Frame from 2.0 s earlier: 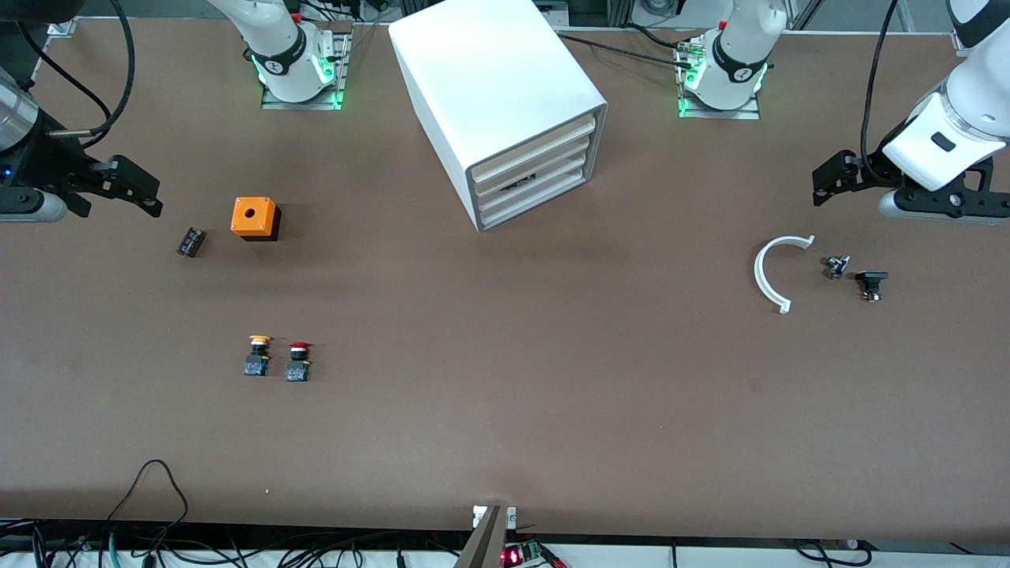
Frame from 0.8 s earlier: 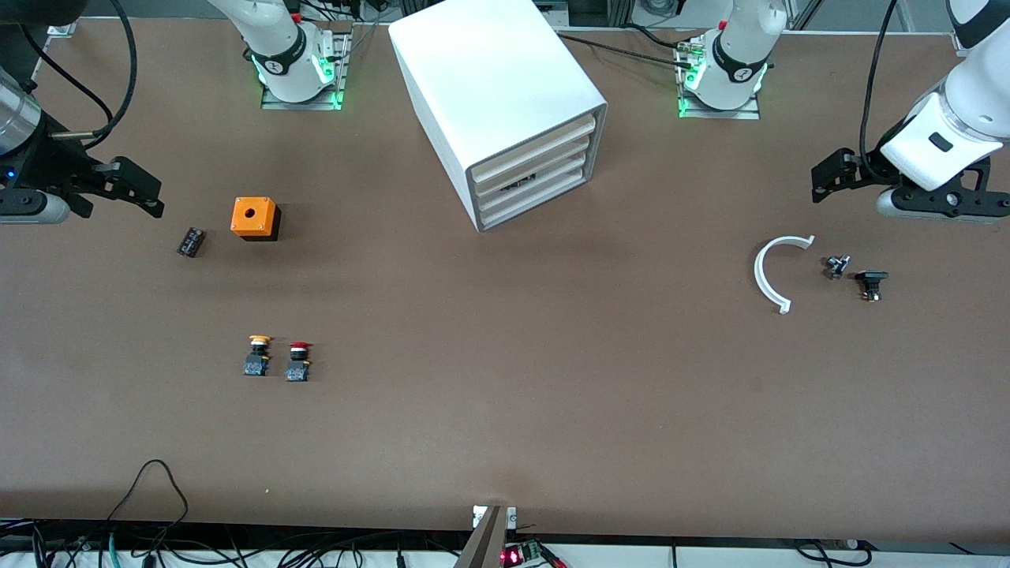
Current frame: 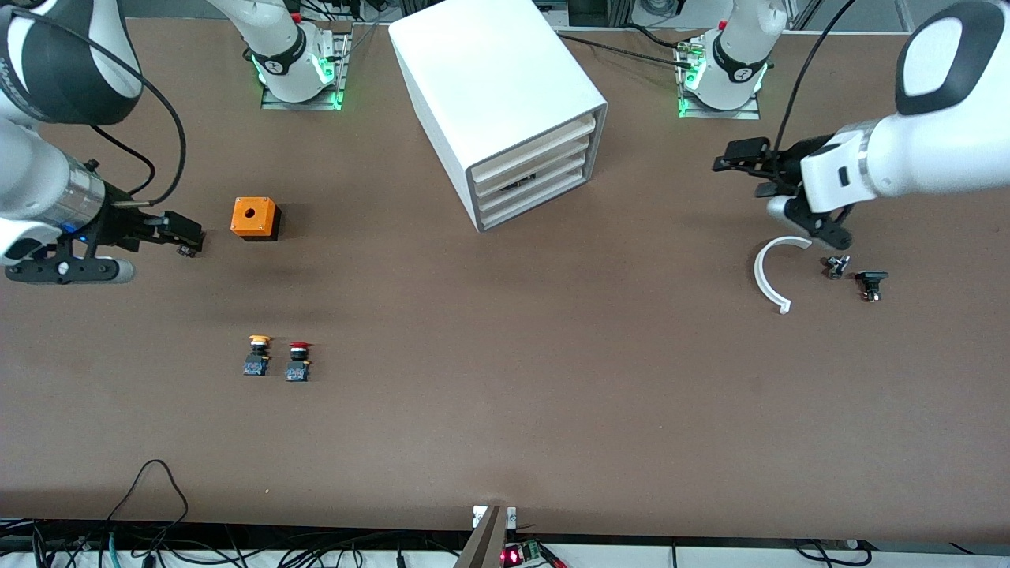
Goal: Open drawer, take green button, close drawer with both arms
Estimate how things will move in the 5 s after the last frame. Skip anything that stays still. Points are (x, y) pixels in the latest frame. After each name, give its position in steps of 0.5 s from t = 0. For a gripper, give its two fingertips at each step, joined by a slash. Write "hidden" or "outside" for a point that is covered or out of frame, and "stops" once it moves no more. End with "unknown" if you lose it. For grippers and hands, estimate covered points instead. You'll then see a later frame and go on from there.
white drawer: (513, 155) (513, 155) (513, 155) (513, 155) (513, 155) (513, 155) (514, 157) (529, 181) (546, 208) stops
green push button: (518, 183) (518, 183) (518, 183) (518, 183) (518, 183) (518, 183) (519, 185) (534, 211) (553, 238) stops
robot's left gripper: (716, 165)/(756, 189) (644, 187)/(660, 215) (585, 188)/(593, 205) (567, 177)/(570, 193) (553, 166)/(555, 180) (548, 165)/(549, 168) (549, 167)/(549, 169) (569, 198)/(569, 200) (588, 227)/(588, 229) (593, 238)/(596, 248) (628, 237)/(639, 255)
robot's right gripper: (138, 246)/(197, 246) (189, 264)/(242, 268) (214, 275)/(264, 284) (252, 284)/(298, 301) (291, 286)/(334, 314) (330, 292)/(370, 324) (375, 294)/(412, 329) (422, 283)/(457, 319) (478, 264)/(509, 301) (515, 249)/(545, 285) (524, 242)/(551, 276)

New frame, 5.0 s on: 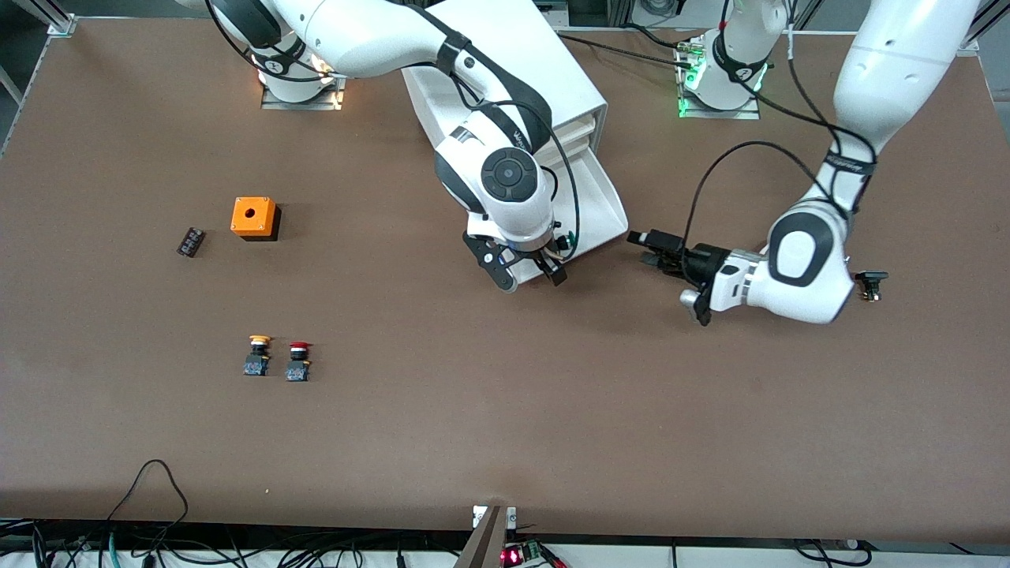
white drawer: (549, 213) (549, 213) (549, 213) (549, 213) (549, 213) (549, 213) (549, 213) (546, 208) (540, 197) (526, 175) (514, 157)
green push button: (555, 245) (555, 245) (555, 245) (557, 245) (544, 254) (508, 274) (441, 295) (392, 315) (350, 338) (336, 351) (336, 359)
robot's left gripper: (628, 237)/(639, 255) (693, 230)/(722, 251) (735, 239)/(782, 253) (745, 259)/(798, 267) (739, 277)/(792, 282) (668, 308)/(712, 297) (595, 294)/(633, 275) (576, 286)/(611, 267) (554, 262)/(590, 245) (532, 235)/(568, 220) (519, 213)/(555, 198)
robot's right gripper: (524, 242)/(551, 276) (526, 231)/(550, 265) (529, 237)/(549, 266) (535, 246)/(546, 261) (531, 250)/(544, 265) (483, 280)/(498, 293) (416, 307)/(436, 315) (364, 333)/(386, 335) (328, 359)/(348, 358) (321, 371)/(341, 368) (324, 379)/(343, 376)

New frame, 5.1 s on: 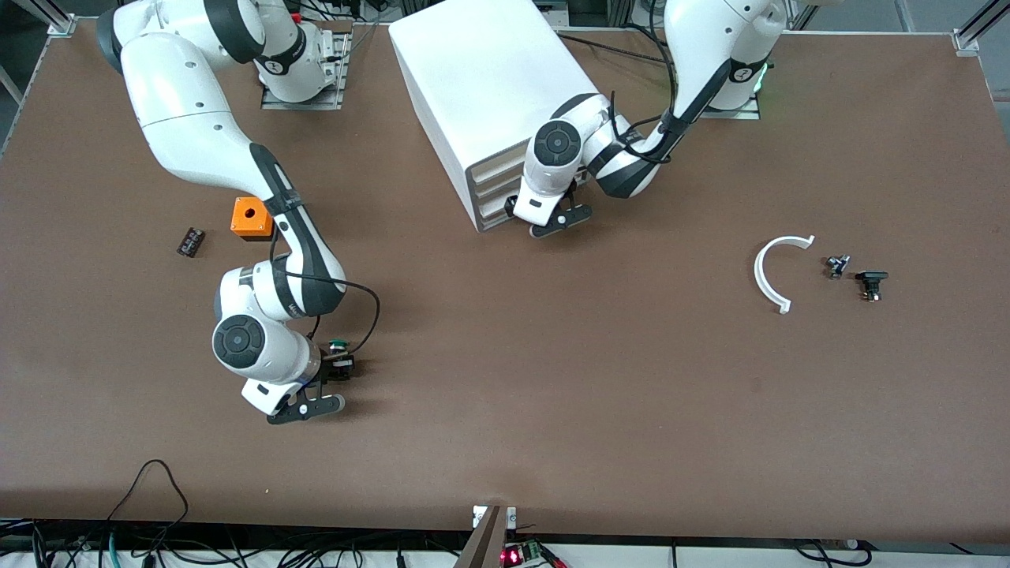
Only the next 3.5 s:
robot's left gripper: (518, 211)/(554, 196) (515, 206)/(551, 192) (547, 229)/(589, 220) (644, 252)/(694, 254) (760, 248)/(819, 258) (812, 212)/(874, 219) (830, 208)/(893, 215) (833, 206)/(896, 212)
robot's right gripper: (324, 379)/(343, 376) (305, 385)/(340, 378) (249, 382)/(295, 377) (196, 351)/(247, 349) (157, 291)/(212, 292) (131, 222)/(189, 225) (111, 184)/(172, 188) (107, 182)/(168, 187)

